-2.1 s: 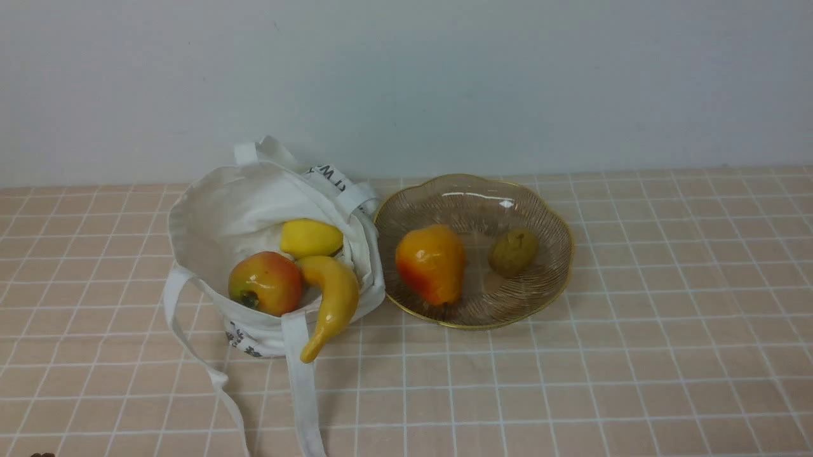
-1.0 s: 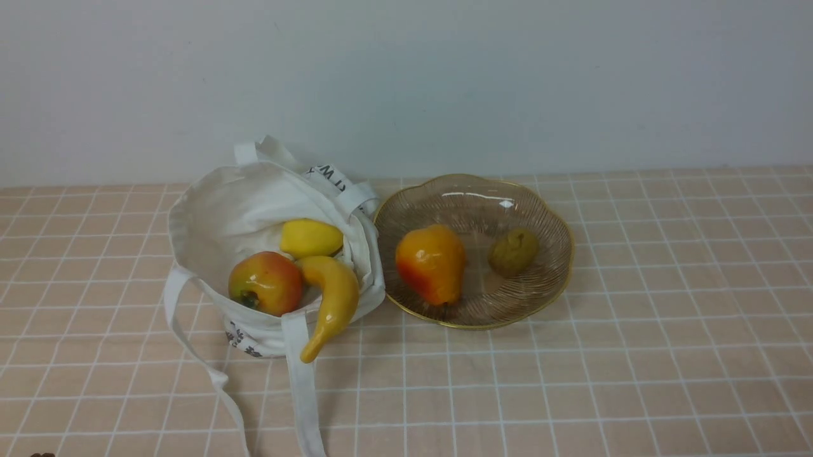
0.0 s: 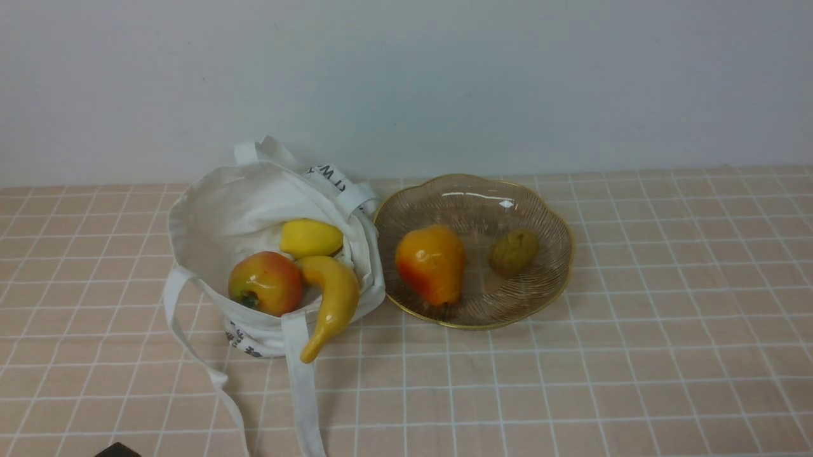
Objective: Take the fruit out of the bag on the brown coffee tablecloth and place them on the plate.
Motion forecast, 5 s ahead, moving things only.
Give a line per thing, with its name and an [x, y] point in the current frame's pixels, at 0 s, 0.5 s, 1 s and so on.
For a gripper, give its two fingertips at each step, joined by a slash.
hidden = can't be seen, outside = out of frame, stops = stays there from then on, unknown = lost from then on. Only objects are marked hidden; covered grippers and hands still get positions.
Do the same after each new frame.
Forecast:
yellow banana: [332, 300] [332, 300] [332, 300] [332, 300] [331, 301] [321, 295] [282, 233] [342, 181] [458, 228] [478, 263] [478, 263]
brown-green kiwi: [513, 251] [513, 251] [513, 251] [513, 251] [513, 251] [513, 251] [513, 251] [513, 251] [524, 255] [536, 259] [527, 258]
robot's left gripper: outside [153, 444]/[153, 444] [163, 388]/[163, 388] [280, 320]/[285, 321] [306, 299]/[351, 308] [313, 324]/[353, 332] [258, 225]/[286, 238] [355, 173]/[385, 176] [478, 233]/[505, 236] [468, 238]/[521, 243] [408, 130]/[408, 130]

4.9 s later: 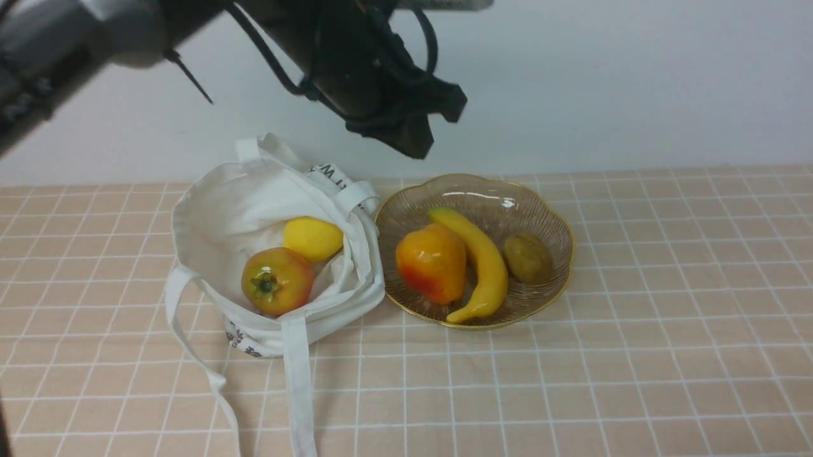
robot's left gripper: [421, 148]/[424, 149] [306, 124]/[306, 124] [177, 313]/[177, 313] [178, 410]/[178, 410] [177, 430]/[177, 430] [74, 427]/[74, 427] outside outside stops

